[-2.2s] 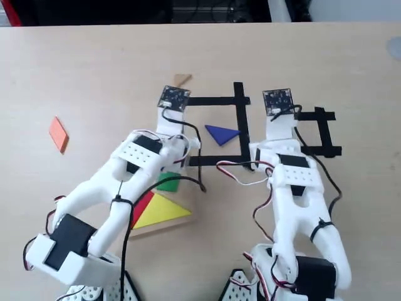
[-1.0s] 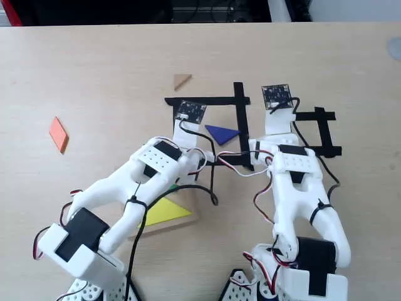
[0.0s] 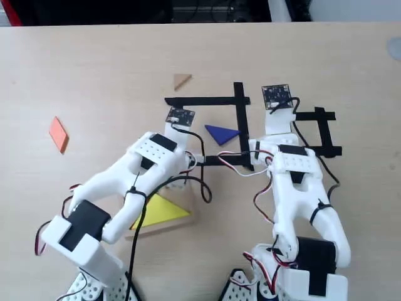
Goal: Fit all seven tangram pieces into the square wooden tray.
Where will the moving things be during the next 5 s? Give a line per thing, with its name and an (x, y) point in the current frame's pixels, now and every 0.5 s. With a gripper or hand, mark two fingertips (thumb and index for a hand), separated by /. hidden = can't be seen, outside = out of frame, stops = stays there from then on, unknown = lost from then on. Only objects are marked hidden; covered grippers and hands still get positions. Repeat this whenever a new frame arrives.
square wooden tray: (155, 193) (136, 189) (136, 190) (135, 190) (133, 191) stops
large yellow triangle: (159, 212) (134, 208) (134, 208) (133, 209) (131, 210) (130, 210) (130, 208) stops
large red triangle: (135, 198) (115, 187) (115, 187) hidden hidden hidden hidden (110, 189) stops
green square: hidden hidden (137, 173) hidden hidden hidden hidden (129, 172) stops
left gripper: (179, 189)/(170, 187) (157, 187)/(148, 184) (153, 180)/(144, 177) (152, 188)/(143, 186) (150, 196)/(141, 194) (149, 198)/(141, 196) (150, 190)/(141, 187) (150, 181)/(142, 179) (128, 154)/(119, 153) (89, 121)/(80, 123) (107, 94)/(98, 96)

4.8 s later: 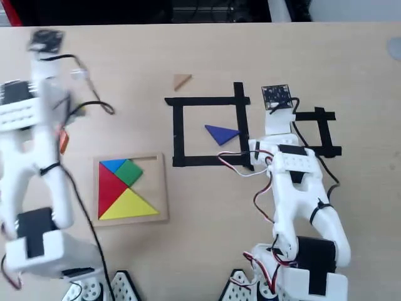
left gripper: (80, 114)/(71, 117) (147, 65)/(138, 65) (159, 65)/(150, 65) (130, 67)/(121, 69) (99, 72)/(91, 75) (63, 91)/(55, 95) (50, 100)/(42, 103) (43, 107)/(36, 109) (40, 108)/(32, 110) (42, 108)/(35, 110) (56, 107)/(48, 109)
right gripper: (273, 164)/(280, 163) (273, 164)/(280, 163) (273, 164)/(280, 163) (270, 153)/(278, 152) (256, 136)/(264, 134) (198, 95)/(205, 92) (178, 90)/(185, 87) (167, 93)/(174, 90) (191, 90)/(199, 86) (218, 85)/(226, 82) (225, 85)/(233, 82)
hand on the left: outside (114, 287)/(124, 271) (117, 278)/(130, 263) outside outside outside outside outside outside outside outside

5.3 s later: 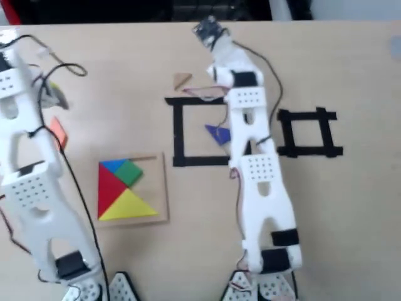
left gripper: (68, 107)/(60, 109) (81, 112)/(74, 112) (95, 116)/(88, 115) (108, 120)/(101, 118) (112, 124)/(104, 121) (115, 128)/(107, 125) (117, 131)/(103, 130) (118, 130)/(102, 130) (140, 94)/(125, 94) (153, 78)/(138, 79) (144, 87)/(130, 86)
right gripper: (226, 85)/(233, 82) (245, 97)/(253, 94) (265, 110)/(272, 107) (284, 122)/(292, 119) (270, 111)/(277, 108) (255, 99)/(263, 96) (232, 86)/(240, 83) (226, 85)/(234, 81) (264, 77)/(271, 75) (293, 75)/(300, 75) (280, 82)/(287, 81)
hand on the left: outside outside outside outside outside outside outside outside outside (111, 281)/(130, 264) (114, 288)/(132, 273)
hand on the right: outside outside outside outside outside (273, 299)/(260, 295) (254, 296)/(237, 286) (265, 291)/(249, 279) outside outside outside

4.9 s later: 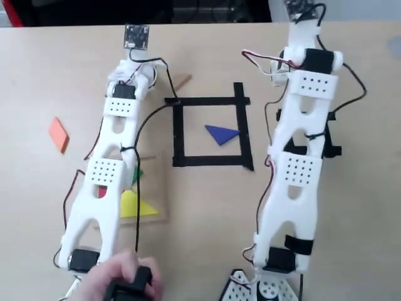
left gripper: (150, 88)/(136, 87) (121, 82)/(106, 83) (94, 84)/(79, 87) (78, 119)/(62, 122) (63, 154)/(45, 157) (68, 194)/(50, 198) (70, 152)/(54, 157) (78, 137)/(61, 144) (70, 131)/(52, 141) (68, 126)/(48, 137) (70, 120)/(47, 134)
right gripper: (281, 82)/(289, 82) (274, 81)/(282, 79) (269, 88)/(277, 86) (273, 128)/(281, 125) (276, 167)/(284, 164) (274, 187)/(283, 182) (261, 173)/(269, 169) (251, 179)/(258, 175) (248, 180)/(255, 176) stops

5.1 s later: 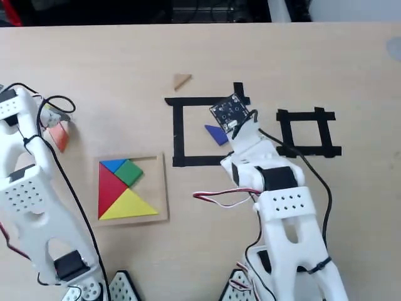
orange parallelogram: (59, 135) (58, 136) (57, 137) (55, 138) (51, 135) (64, 127) (70, 129) (72, 130) (72, 131) (68, 127) (75, 126)
left gripper: (70, 119)/(46, 133) (68, 124)/(47, 135) (67, 128)/(48, 137) (63, 132)/(46, 139) (58, 129)/(43, 136) (76, 120)/(58, 126) (85, 122)/(63, 127) (86, 124)/(65, 128) (84, 125)/(66, 128) (80, 121)/(64, 124) (87, 119)/(71, 122)

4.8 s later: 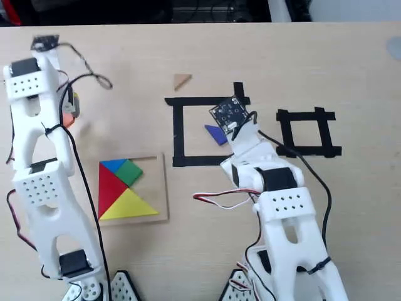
orange parallelogram: (65, 121) (91, 133) (119, 164) (137, 182) (131, 181) (106, 168) (140, 162) (141, 180) (150, 194) (153, 199) (152, 201)
left gripper: (76, 115)/(60, 119) (104, 126)/(87, 127) (133, 157)/(116, 157) (151, 175)/(134, 175) (147, 174)/(129, 173) (120, 159)/(103, 161) (133, 169)/(130, 155) (132, 187)/(138, 172) (140, 200)/(148, 186) (142, 204)/(151, 191) (141, 206)/(151, 194)
right gripper: (246, 181)/(253, 176) (255, 179)/(263, 175) stops

